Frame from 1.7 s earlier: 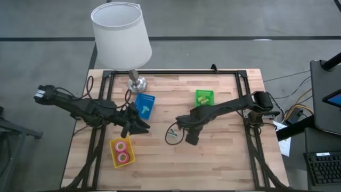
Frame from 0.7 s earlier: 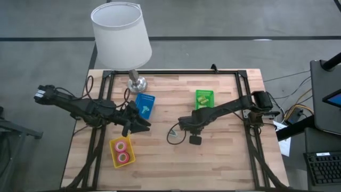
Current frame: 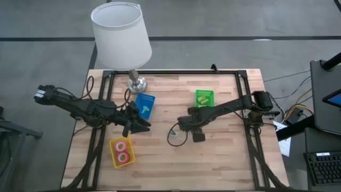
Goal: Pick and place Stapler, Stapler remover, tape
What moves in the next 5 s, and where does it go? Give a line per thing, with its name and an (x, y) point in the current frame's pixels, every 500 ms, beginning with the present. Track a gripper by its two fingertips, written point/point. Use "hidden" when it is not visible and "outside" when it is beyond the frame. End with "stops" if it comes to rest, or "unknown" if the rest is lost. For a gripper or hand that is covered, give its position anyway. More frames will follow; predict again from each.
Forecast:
black staple remover: hidden hidden hidden (174, 132) (164, 130) (157, 130) (156, 131) (156, 132) (155, 133) (154, 128) (152, 121)
robot's left gripper: (151, 125)/(150, 129) (151, 125)/(150, 129) (151, 125)/(150, 129) (151, 125)/(150, 130) (152, 123)/(149, 130) (152, 117)/(149, 125) (156, 126)/(152, 133) (155, 128)/(153, 132) (154, 128)/(153, 130) (153, 125)/(153, 127) (142, 105)/(143, 106)
robot's right gripper: (193, 130)/(192, 124) (195, 130)/(193, 125) (194, 128)/(194, 127) (187, 131)/(187, 131) (169, 136)/(169, 136) (163, 130)/(163, 130) (161, 132)/(161, 132) (160, 132)/(160, 132) (160, 132)/(160, 131) (166, 131)/(166, 124) (164, 126)/(164, 119)

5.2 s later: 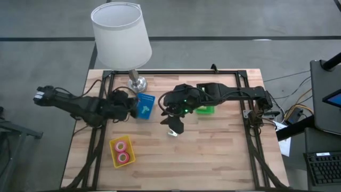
robot's left gripper: (135, 98)/(137, 99) (134, 95)/(136, 96) (142, 98)/(143, 99) (142, 99)/(146, 101) (148, 99)/(151, 101) (150, 101)/(149, 104) (157, 117)/(155, 120) (158, 120)/(156, 123) stops
robot's right gripper: (162, 124)/(162, 116) (158, 120)/(159, 113) (157, 119)/(158, 112) (158, 120)/(158, 113) (160, 130)/(162, 123) (170, 135)/(173, 129) (174, 132)/(177, 127) (171, 135)/(174, 130) (171, 130)/(173, 127) stops

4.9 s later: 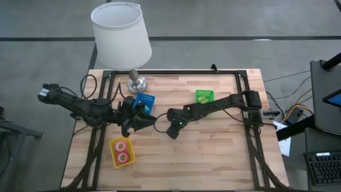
teal staple remover: hidden (172, 118) (175, 100) (166, 100) (158, 103) (158, 102) (158, 103) (153, 101) (140, 105) stops
robot's left gripper: (157, 119)/(155, 122) (156, 121)/(155, 125) (160, 107)/(161, 111) (161, 103)/(164, 110) (160, 101)/(163, 108) (161, 104)/(162, 106) (161, 104)/(161, 106) (154, 103)/(155, 104) (136, 101)/(138, 102) (139, 107)/(140, 107) (137, 109)/(139, 110)
robot's right gripper: (172, 129)/(172, 129) (173, 116)/(173, 116) (179, 98)/(179, 98) (172, 97)/(172, 97) (162, 101)/(162, 101) (164, 101)/(164, 101) (163, 104)/(164, 103) (164, 106)/(168, 100) (167, 105)/(173, 97) stops

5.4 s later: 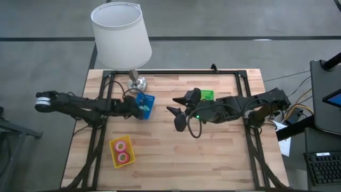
robot's left gripper: (137, 109)/(141, 110) (150, 111)/(152, 112) (158, 121)/(158, 121) (142, 119)/(142, 120) (128, 117)/(128, 118) (121, 118)/(121, 118) (125, 120)/(125, 121) (130, 123)/(129, 124) (132, 122)/(132, 123) stops
robot's right gripper: (167, 107)/(173, 100) (173, 114)/(173, 113) (169, 123)/(169, 123) (188, 115)/(188, 115) (205, 110)/(205, 109) (215, 110)/(215, 110) (221, 111)/(221, 111) (216, 120)/(216, 120) stops

